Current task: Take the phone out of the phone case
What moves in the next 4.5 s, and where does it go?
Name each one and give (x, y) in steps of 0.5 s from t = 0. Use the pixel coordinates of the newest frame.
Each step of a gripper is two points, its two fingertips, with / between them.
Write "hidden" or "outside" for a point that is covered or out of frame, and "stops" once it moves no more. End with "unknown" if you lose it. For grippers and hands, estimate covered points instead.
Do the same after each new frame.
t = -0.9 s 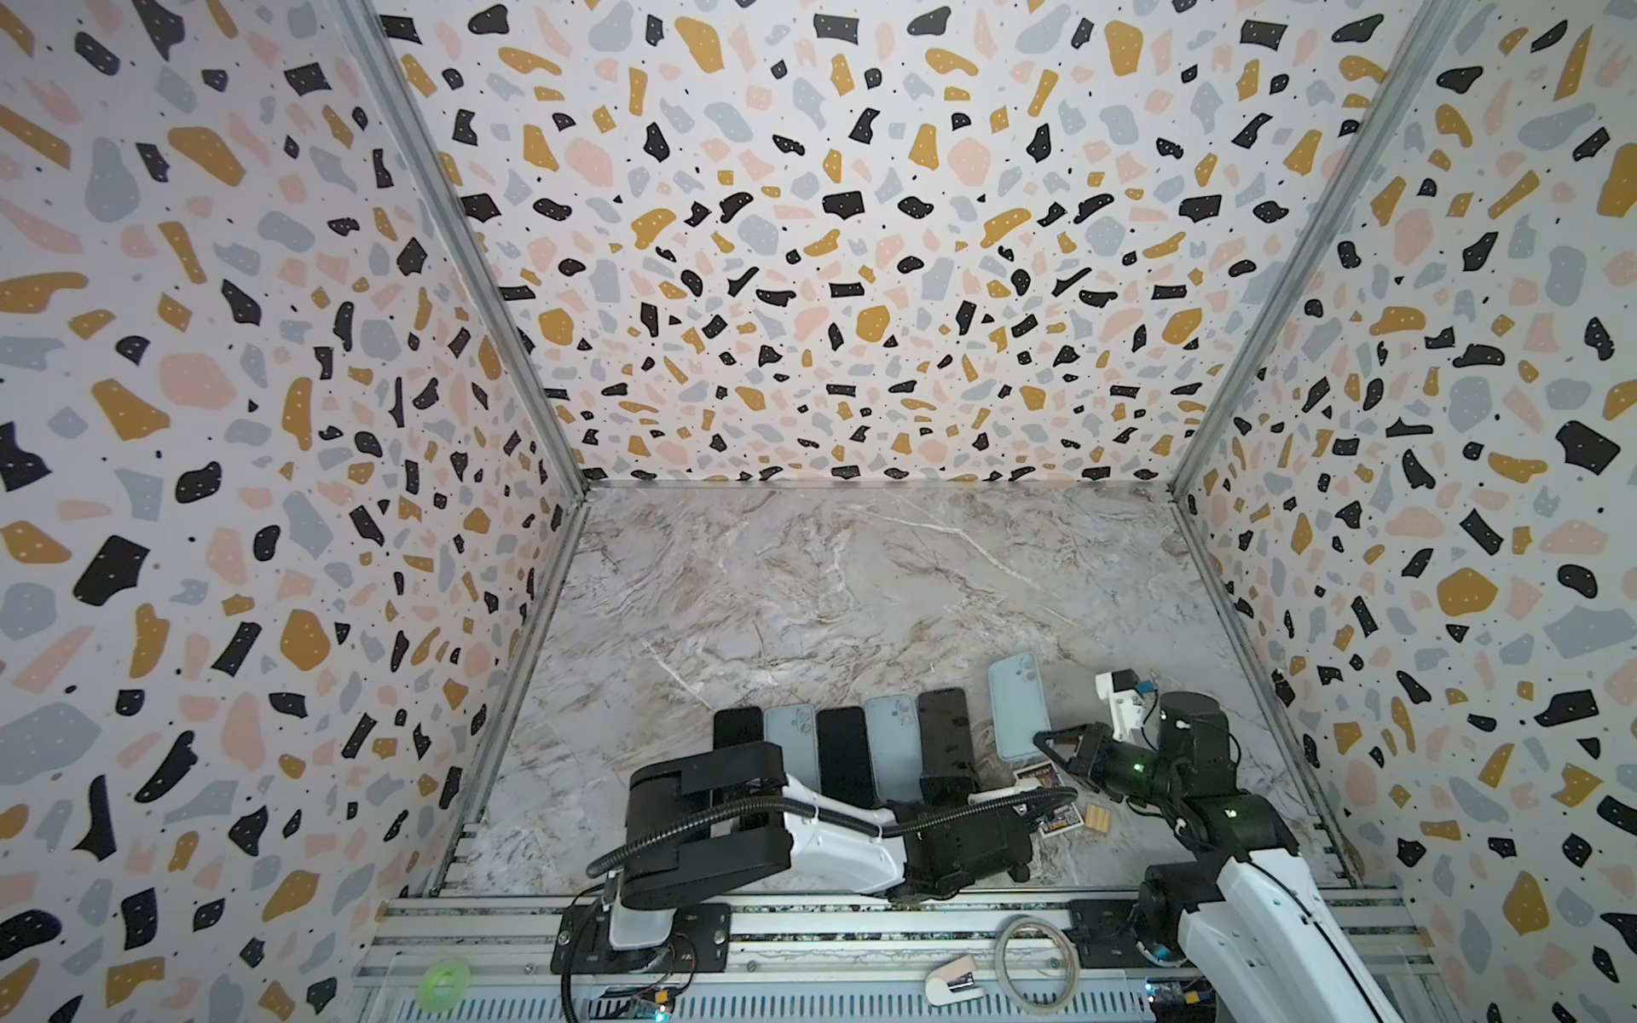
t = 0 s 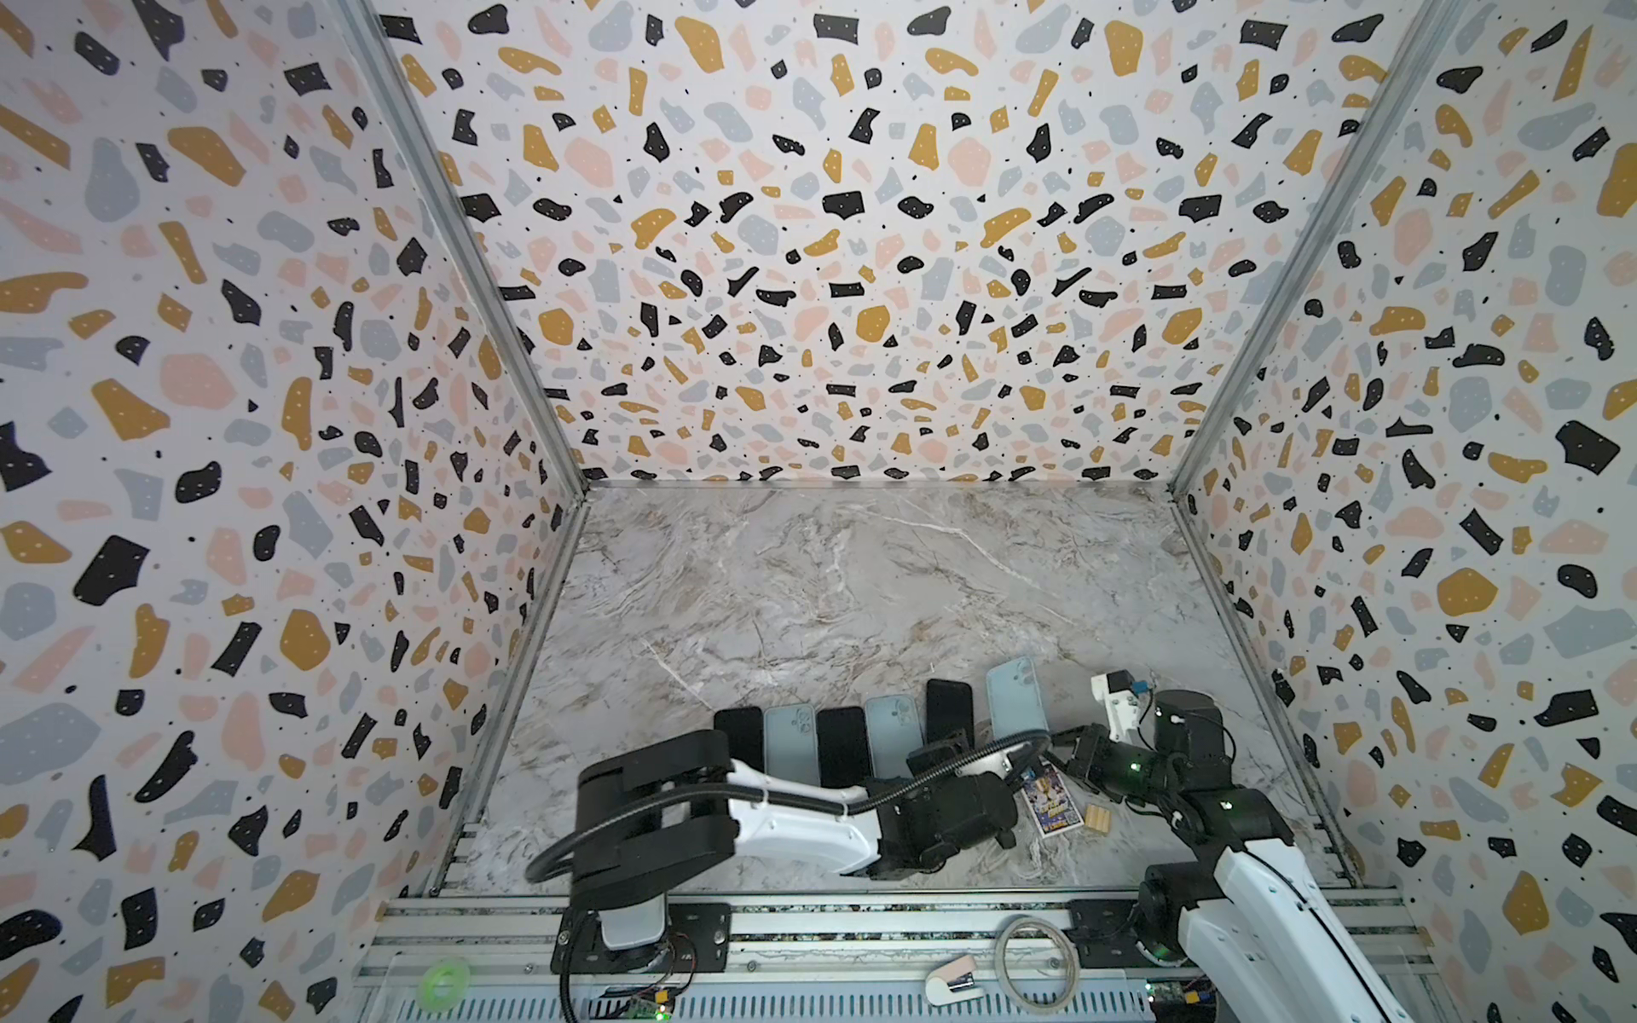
robot's left gripper: (959, 730)/(974, 758) (885, 705)/(919, 728) (884, 732)/(904, 743) (895, 742)/(913, 752) (911, 752)/(927, 762) (910, 741)/(927, 752) (866, 671)/(918, 689) (773, 639)/(851, 647) (660, 634)/(737, 616) (583, 693)/(654, 662)
robot's right gripper: (1034, 744)/(1037, 747) (1026, 757)/(1030, 759) (1016, 758)/(1020, 760) (1018, 759)/(1022, 762) (1019, 755)/(1023, 758) (1019, 754)/(1023, 757) (1016, 748)/(1021, 751) (1013, 721)/(1055, 742) (1062, 653)/(1119, 673) (1089, 653)/(1154, 665)

